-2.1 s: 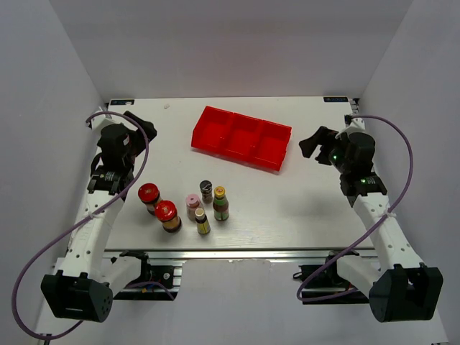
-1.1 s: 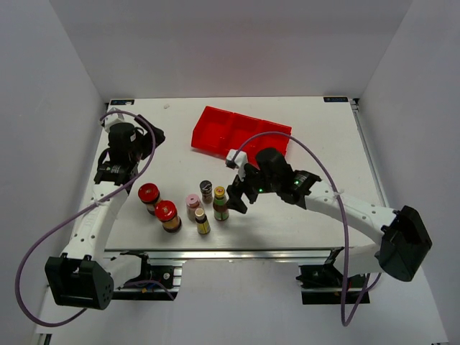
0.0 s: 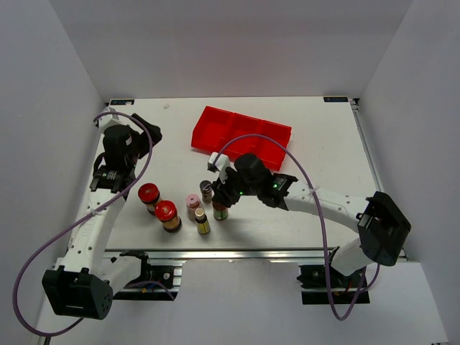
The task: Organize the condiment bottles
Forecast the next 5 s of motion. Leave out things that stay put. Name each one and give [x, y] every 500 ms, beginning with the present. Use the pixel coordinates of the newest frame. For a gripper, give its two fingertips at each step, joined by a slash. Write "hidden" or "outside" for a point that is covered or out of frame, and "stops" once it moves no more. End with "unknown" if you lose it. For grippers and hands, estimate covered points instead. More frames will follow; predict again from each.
green sauce bottle with yellow cap: [221, 204] [233, 190] [264, 146] [272, 134] [272, 132] [274, 129] stops
robot's left gripper: [139, 142]/[157, 128] [139, 142]/[157, 127] [140, 143]/[157, 128] [141, 143]/[158, 128] [143, 145]/[161, 131] [146, 146]/[163, 132] [150, 144]/[168, 130] [153, 162]/[171, 147] [148, 169]/[167, 154] [148, 172]/[167, 158] [147, 172]/[166, 158]
robot's right gripper: [212, 199]/[217, 190] [222, 188]/[229, 180] [260, 134]/[270, 131] [270, 123]/[280, 121] [267, 121]/[277, 119] [271, 116]/[281, 115] [266, 107]/[287, 104] [250, 115]/[269, 103] [214, 219]/[216, 196] [200, 226]/[205, 205] [193, 219]/[200, 202]

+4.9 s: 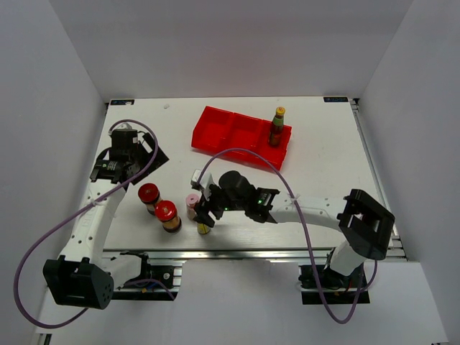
small yellow-label bottle: [202, 222] [203, 219] [220, 203] [259, 144] [272, 140] [272, 144] [269, 146] stops
robot's right gripper: [193, 218]/[199, 201] [195, 216]/[199, 207] [213, 198]/[217, 191] [255, 132]/[263, 129] [268, 130]/[275, 128] [267, 133]/[274, 131] [262, 137]/[276, 135] [260, 129]/[280, 123] [232, 158]/[248, 143] [212, 202]/[221, 184] [202, 197]/[210, 181]

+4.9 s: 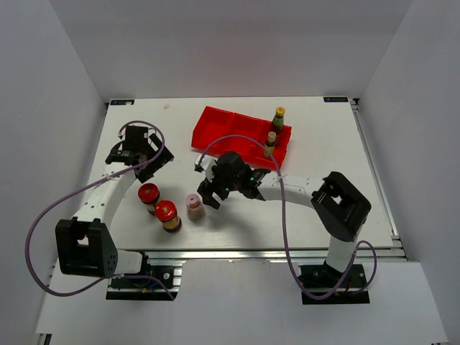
black-capped spice jar: [206, 192] [207, 183] [218, 156] [236, 121] [239, 123] stops
robot's left gripper: [153, 174]/[171, 159] [153, 175]/[171, 160] [154, 176]/[171, 161] [156, 176]/[174, 162] [158, 176]/[176, 162] [158, 177]/[176, 163] [160, 177]/[178, 163] [176, 178]/[199, 171] [184, 192]/[208, 192] [179, 201]/[202, 201] [184, 202]/[198, 203]
robot's right gripper: [203, 201]/[212, 183] [201, 191]/[206, 181] [212, 148]/[220, 141] [232, 125]/[241, 121] [236, 121]/[246, 118] [234, 123]/[250, 118] [231, 121]/[249, 114] [233, 125]/[251, 116] [238, 138]/[255, 128] [241, 144]/[259, 134] [249, 144]/[269, 136]

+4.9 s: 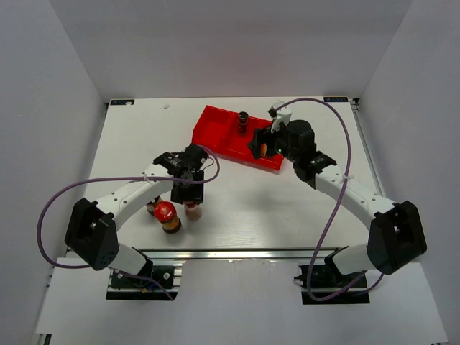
pink-capped shaker: [192, 208] [214, 173] [237, 139] [242, 132] [242, 138] stops
robot's left gripper: [183, 202]/[198, 203] [192, 188]/[206, 188] [229, 133]/[242, 133] [234, 130]/[247, 131] [234, 134]/[246, 135] [232, 137]/[245, 139] [231, 135]/[251, 138] [223, 131]/[245, 132] [147, 157]/[169, 144] [125, 180]/[146, 164] [124, 179]/[145, 164]
robot's right gripper: [248, 144]/[267, 135] [260, 148]/[281, 143] [287, 141]/[311, 140] [287, 144]/[311, 145] [289, 146]/[313, 146] [289, 147]/[313, 147] [289, 147]/[313, 147] [277, 152]/[300, 147] [214, 194]/[222, 172] [174, 228]/[175, 205] [161, 224]/[164, 202]

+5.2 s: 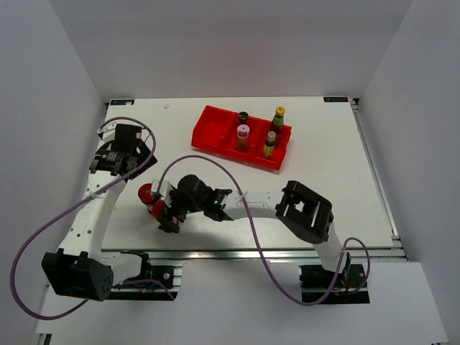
red-lidded amber sauce jar: [167, 216] [168, 216] [174, 208] [196, 159] [201, 125] [211, 118] [217, 117] stops
robot's left gripper: [125, 178]/[147, 163] [126, 177]/[148, 163] [126, 176]/[148, 162] [125, 175]/[147, 161] [125, 176]/[147, 162] [126, 178]/[147, 164] [126, 178]/[147, 164] [126, 178]/[147, 164] [127, 178]/[148, 164] [129, 192]/[151, 178] [137, 201]/[158, 188]
robot's right gripper: [158, 227]/[162, 205] [154, 224]/[159, 206] [162, 219]/[169, 202] [185, 157]/[197, 146] [192, 123]/[206, 114] [202, 115]/[217, 108] [210, 111]/[225, 105] [210, 109]/[226, 103] [206, 97]/[225, 90] [202, 86]/[221, 74] [207, 123]/[225, 109]

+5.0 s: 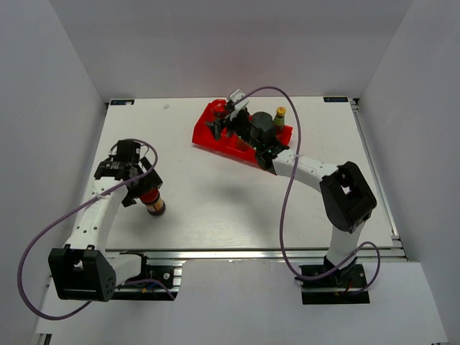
red-lidded dark sauce jar: [152, 199] [152, 199] [156, 188] [171, 159] [192, 129] [203, 123] [207, 124] [209, 126] [212, 127] stops
robot's left gripper: [136, 201]/[157, 187] [139, 201]/[159, 189] [142, 198]/[160, 188] [156, 154]/[172, 144] [183, 122]/[200, 114] [192, 120]/[208, 114] [196, 120]/[213, 116] [200, 122]/[216, 118] [201, 122]/[218, 119] [204, 117]/[223, 112] [184, 114]/[206, 108]
robot's right gripper: [206, 121]/[223, 106] [215, 127]/[232, 112] [221, 142]/[237, 124] [231, 149]/[248, 132] [242, 151]/[262, 136] [254, 153]/[275, 140] [256, 156]/[277, 144] [256, 157]/[277, 145] [255, 158]/[276, 147] [255, 159]/[277, 147] [258, 151]/[280, 142]

